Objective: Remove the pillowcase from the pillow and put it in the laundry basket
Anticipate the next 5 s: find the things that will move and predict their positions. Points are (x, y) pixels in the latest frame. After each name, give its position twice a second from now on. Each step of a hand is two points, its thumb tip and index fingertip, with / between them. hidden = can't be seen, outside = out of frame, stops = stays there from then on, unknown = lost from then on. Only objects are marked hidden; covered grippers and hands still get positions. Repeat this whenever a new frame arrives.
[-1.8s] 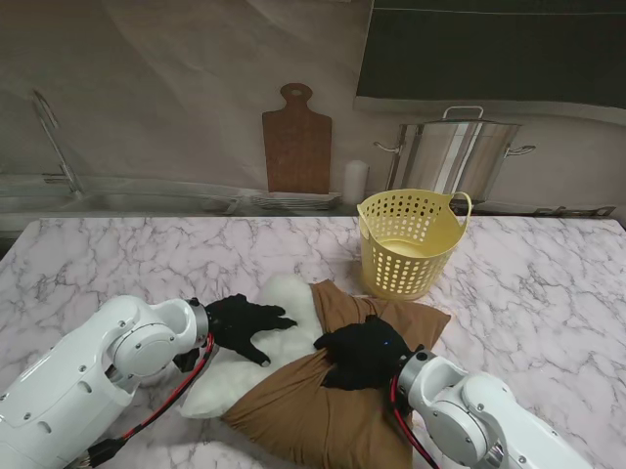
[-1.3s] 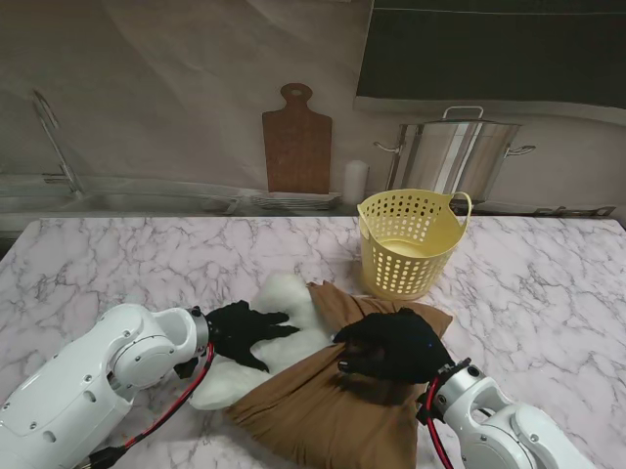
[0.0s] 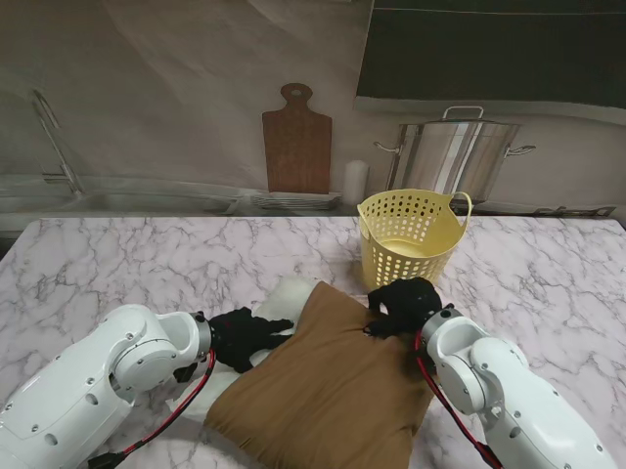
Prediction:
brown pillowcase: (328, 385) (335, 390) (334, 391) (330, 388) (330, 390) (333, 396) (332, 400) (327, 394) (325, 393) (330, 395) (334, 398)
right robot hand: (366, 331)/(373, 311) (399, 348)/(405, 333) (420, 346)/(426, 336) (385, 329)/(368, 292) (371, 331)/(349, 292) (373, 346)/(358, 324) (371, 356)/(356, 333) (369, 357)/(339, 316) (361, 350)/(340, 301) (363, 350)/(346, 316) (364, 351)/(352, 332)

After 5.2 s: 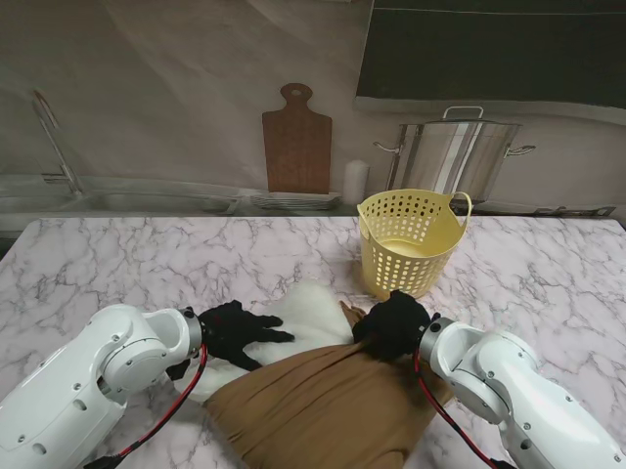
white pillow: (310, 378) (309, 375) (313, 376) (316, 377) (316, 378) (304, 375) (285, 372) (290, 373) (293, 378) (291, 382) (281, 389)
brown pillowcase: (335, 399) (332, 399) (334, 400) (336, 404) (336, 407) (324, 400) (310, 390) (315, 393) (317, 400) (315, 400) (302, 395)
left robot hand: (261, 368)/(293, 338) (268, 300)/(284, 274) (317, 338)/(338, 308) (300, 352)/(326, 320) (283, 364)/(313, 329) (265, 356)/(292, 321) (247, 337)/(267, 306) (277, 331)/(295, 303) (273, 355)/(296, 328) (270, 355)/(293, 327) (256, 351)/(279, 320)
right robot hand: (365, 351)/(354, 338) (356, 347)/(343, 334) (360, 349)/(348, 335) (381, 364)/(366, 350) (395, 374)/(377, 359) (368, 350)/(356, 336) (339, 318)/(328, 304) (352, 329)/(337, 316) (375, 355)/(354, 341) (376, 357)/(357, 336) (361, 373)/(362, 321)

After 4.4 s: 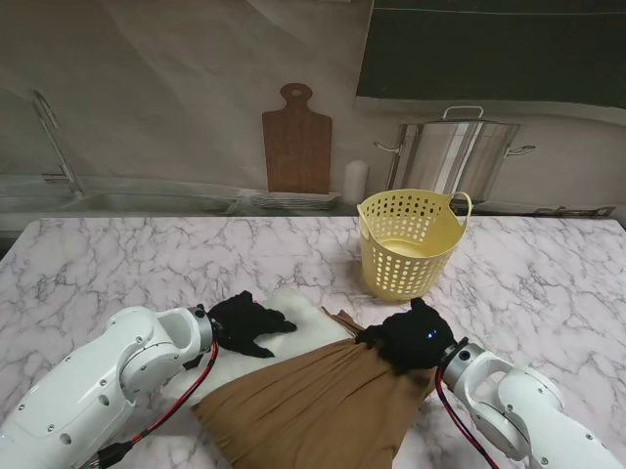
white pillow: (293, 380) (281, 389) (280, 389) (289, 373) (284, 359) (283, 358) (286, 357) (291, 342) (288, 333) (293, 338) (305, 341)
brown pillowcase: (318, 402) (302, 395) (301, 395) (315, 383) (312, 371) (308, 370) (311, 368) (317, 354) (319, 345) (328, 349) (338, 358)
left robot hand: (273, 356)/(296, 328) (255, 352)/(278, 320) (257, 350)/(283, 320) (267, 327)/(285, 293) (265, 295)/(280, 245) (273, 282)/(291, 227) (271, 287)/(290, 255) (278, 265)/(286, 236) (281, 264)/(288, 232) (285, 270)/(293, 238) (285, 267)/(297, 242)
right robot hand: (379, 355)/(356, 339) (363, 370)/(364, 320) (351, 383)/(352, 330) (360, 361)/(359, 313) (356, 348)/(348, 306) (347, 350)/(340, 307) (344, 344)/(340, 300) (354, 329)/(347, 285) (363, 319)/(350, 266) (326, 291)/(331, 232) (329, 287)/(334, 253)

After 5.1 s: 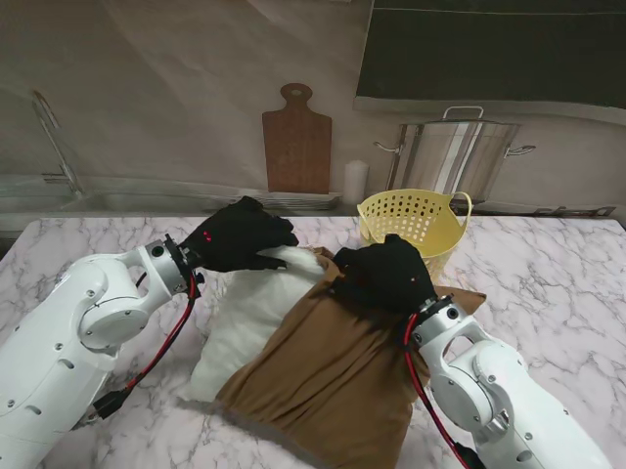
white pillow: (307, 342) (316, 340) (314, 338) (311, 344) (312, 342) (325, 327) (326, 325) (323, 326) (333, 325) (344, 320) (315, 323)
brown pillowcase: (339, 360) (344, 364) (341, 361) (337, 361) (339, 356) (358, 344) (368, 350) (365, 353) (367, 361) (361, 370) (334, 368)
yellow laundry basket: (410, 243) (410, 243) (410, 243) (410, 243) (410, 243) (410, 243) (410, 243) (410, 243) (413, 242) (423, 237) (432, 234)
left robot hand: (285, 267)/(297, 242) (284, 267)/(301, 225) (287, 277)/(308, 210) (294, 280)/(309, 233) (299, 274)/(308, 239) (294, 257)/(299, 224) (277, 251)/(282, 219) (265, 249)/(268, 217) (238, 245)/(241, 221) (216, 237)/(222, 224) (243, 245)/(259, 212)
right robot hand: (332, 287)/(335, 259) (337, 288)/(342, 260) (330, 282)/(334, 255) (323, 280)/(328, 254) (328, 275)/(334, 251) (364, 264)/(372, 243) (394, 280)/(400, 258) (393, 287)/(399, 263) (403, 300)/(409, 278) (406, 314)/(411, 295) (365, 309)/(369, 290)

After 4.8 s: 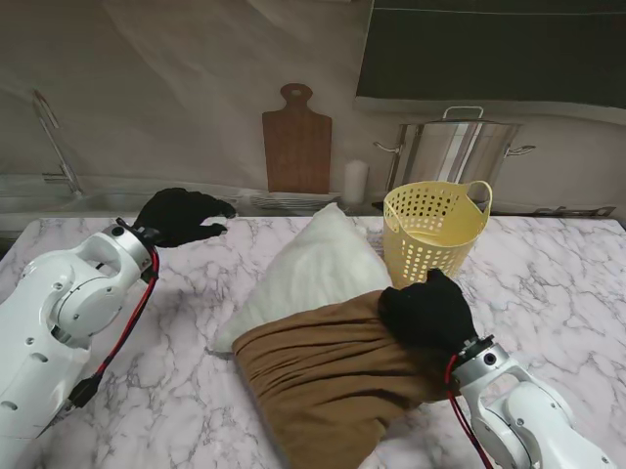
white pillow: (326, 320) (297, 329) (287, 328) (282, 343) (286, 324) (291, 306) (278, 299) (264, 313) (253, 315) (258, 313) (265, 314)
brown pillowcase: (343, 368) (318, 367) (308, 364) (309, 374) (318, 357) (343, 350) (366, 355) (396, 366) (432, 369) (423, 378) (412, 377)
left robot hand: (225, 231)/(234, 214) (274, 271)/(303, 207) (284, 290)/(324, 222) (285, 295)/(306, 258) (280, 268)/(290, 237) (261, 255)/(267, 226) (237, 251)/(239, 224) (212, 258)/(215, 234) (201, 260)/(203, 239) (224, 251)/(233, 221) (242, 257)/(251, 221)
right robot hand: (379, 313)/(384, 294) (339, 304)/(342, 283) (320, 292)/(324, 273) (316, 288)/(320, 267) (337, 281)/(341, 261) (379, 291)/(383, 271) (409, 309)/(413, 289) (441, 321)/(442, 301) (481, 315)/(482, 294) (408, 321)/(412, 299) (366, 355)/(371, 331)

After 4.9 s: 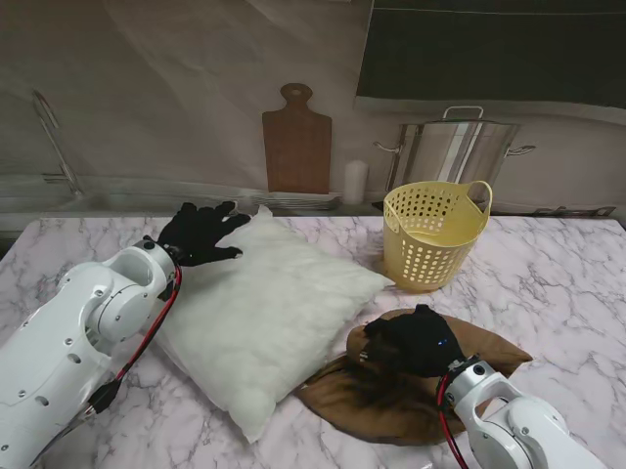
brown pillowcase: (413, 377) (409, 379) (405, 379) (405, 380) (406, 385) (406, 391) (431, 350) (469, 263) (492, 202) (475, 186) (436, 192)
left robot hand: (241, 254)/(249, 218) (250, 267)/(257, 233) (253, 272)/(259, 240) (253, 272)/(259, 242) (255, 274)/(260, 244) (255, 276)/(260, 245) (257, 275)/(262, 244) stops
right robot hand: (363, 357)/(367, 330) (377, 351)/(387, 334) (388, 359)/(395, 317) (388, 380)/(389, 314) (384, 392)/(380, 342) (392, 383)/(383, 354) (418, 332)/(411, 309) (450, 244)/(445, 222) (466, 182)/(460, 160) (453, 164)/(445, 143) (424, 167)/(416, 148)

